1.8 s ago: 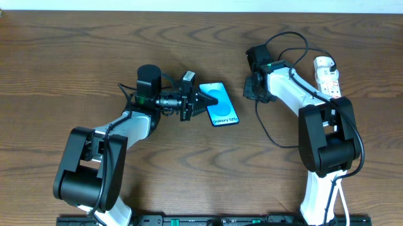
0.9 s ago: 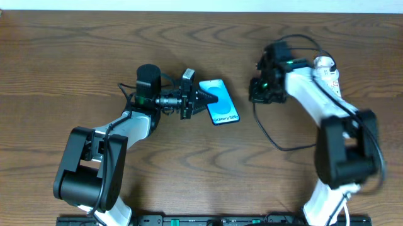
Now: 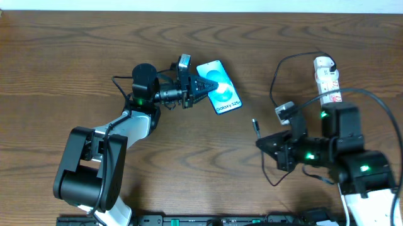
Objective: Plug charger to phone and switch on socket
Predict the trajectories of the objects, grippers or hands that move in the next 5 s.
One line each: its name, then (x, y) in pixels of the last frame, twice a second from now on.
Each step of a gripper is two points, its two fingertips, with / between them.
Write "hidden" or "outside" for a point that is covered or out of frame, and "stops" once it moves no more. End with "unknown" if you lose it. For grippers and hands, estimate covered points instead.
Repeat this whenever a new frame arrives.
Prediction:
black charger cable plug: (256, 125) (240, 124) (229, 123) (226, 128) (229, 128) (233, 125) (232, 122) (232, 121) (232, 121) (231, 122) (230, 123)
robot's right gripper: (256, 144)/(256, 144) (237, 141)/(237, 141) (233, 138)/(233, 138) (230, 141)/(230, 141) (233, 144)/(233, 144) (236, 141)/(236, 141) (235, 139)/(235, 139) (235, 138)/(235, 138) (234, 137)/(234, 137) (230, 138)/(230, 138) (230, 138)/(230, 138)

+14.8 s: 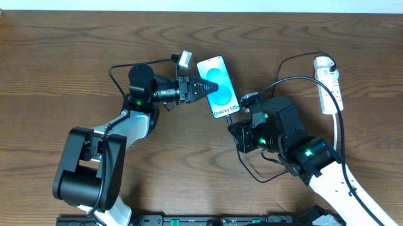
blue-screen smartphone: (218, 87) (216, 81) (220, 86) (223, 90) (224, 92) (222, 86) (220, 80) (227, 79) (244, 81) (236, 78) (244, 95)
black charger cable plug: (229, 119) (227, 113) (234, 117) (235, 122) (235, 125) (234, 118) (234, 112) (242, 110) (258, 109) (240, 110) (240, 125)
robot's left gripper: (218, 87)/(218, 87) (216, 82)/(216, 82) (222, 88)/(222, 88) (226, 97)/(226, 97) (226, 97)/(226, 97) (221, 89)/(222, 89) (224, 86)/(224, 86) (231, 84)/(231, 84) (247, 84)/(248, 84) (237, 83)/(238, 82) (244, 101)/(245, 101)
robot's right gripper: (230, 126)/(230, 126) (227, 118)/(227, 118) (230, 120)/(237, 117) (237, 135)/(254, 126) (228, 138)/(236, 134) (229, 122)/(229, 122) (220, 124)/(232, 117) (248, 135)/(282, 119) (287, 136)/(328, 130) (288, 130)/(329, 127) (269, 118)/(307, 118)

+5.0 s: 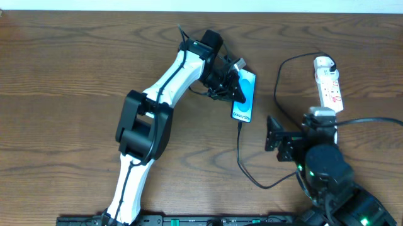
robot's left gripper: (244, 101)/(245, 101) (246, 96)/(246, 96) (245, 100)/(245, 100) (243, 105)/(244, 105) (240, 105)/(245, 104) (236, 105)/(246, 104) (232, 106)/(245, 105) (222, 100)/(243, 100) (170, 90)/(193, 89) (98, 77)/(127, 64) (100, 113)/(139, 112)
robot's right gripper: (269, 118)/(307, 118) (243, 110)/(279, 107) (232, 113)/(265, 110) (231, 114)/(263, 110) (230, 114)/(263, 110) (230, 114)/(263, 110) (230, 115)/(263, 111) (228, 115)/(261, 111) (232, 123)/(265, 119) (223, 115)/(255, 111) (231, 113)/(259, 112)

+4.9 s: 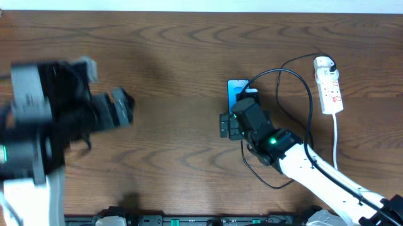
robot's left gripper: (94, 106)/(131, 99) (108, 128)/(145, 132) (123, 91)/(154, 94) (129, 91)/(159, 96) (105, 125)/(142, 131) (103, 133)/(141, 139) (102, 135)/(140, 141) (104, 139)/(141, 144) stops
robot's right gripper: (222, 115)/(253, 112) (292, 108)/(293, 108) (349, 99)/(349, 99) (366, 85)/(366, 85) (353, 76)/(353, 76) (343, 74)/(343, 74) (343, 73)/(343, 73) (342, 73)/(342, 73) (339, 75)/(339, 75) (338, 74)/(338, 74) (354, 64)/(354, 64)

